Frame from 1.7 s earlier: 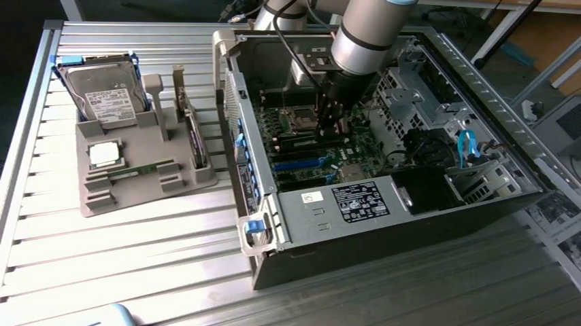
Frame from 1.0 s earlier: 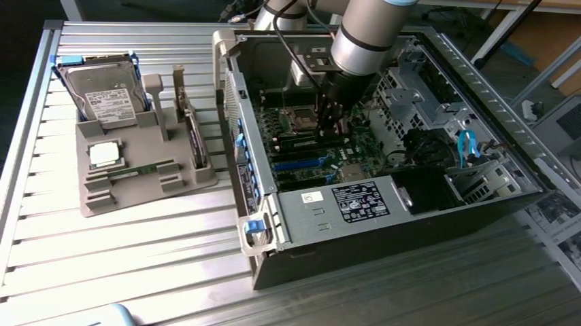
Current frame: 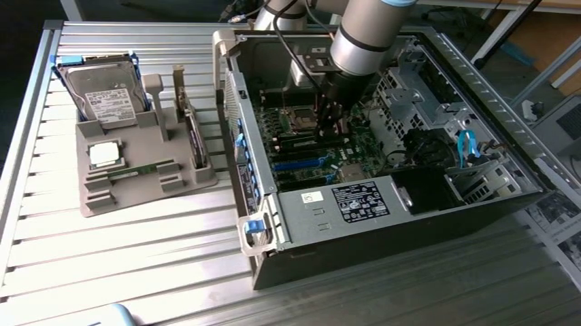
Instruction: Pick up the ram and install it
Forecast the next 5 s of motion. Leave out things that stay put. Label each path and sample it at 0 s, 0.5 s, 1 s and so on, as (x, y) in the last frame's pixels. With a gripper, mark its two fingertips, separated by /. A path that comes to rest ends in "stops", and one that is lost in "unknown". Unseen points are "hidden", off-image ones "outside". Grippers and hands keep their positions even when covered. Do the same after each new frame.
gripper: (316, 139)/(317, 139) (316, 138)/(316, 139) (316, 138)/(316, 139) (316, 139)/(316, 140) (316, 139)/(316, 140) (316, 139)/(316, 141) (315, 135)/(318, 144) (315, 134)/(318, 143) (316, 131)/(320, 140) (317, 128)/(320, 137) (318, 125)/(322, 134)

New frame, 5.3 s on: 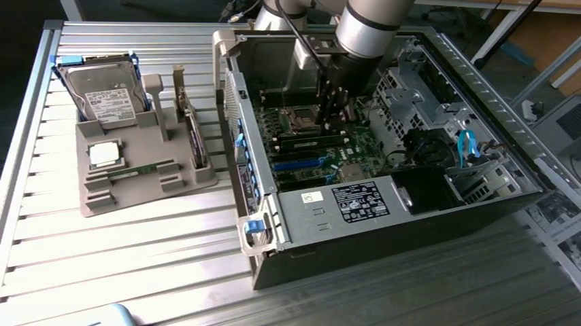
gripper: (319, 124)/(322, 133) (319, 124)/(322, 133) (318, 124)/(321, 131) (320, 127)/(320, 127) (321, 127)/(321, 127) (325, 127)/(326, 127) (330, 127)/(330, 127) (334, 127)/(334, 127) (340, 127)/(340, 128) (346, 128)/(346, 128) (352, 128)/(352, 128)

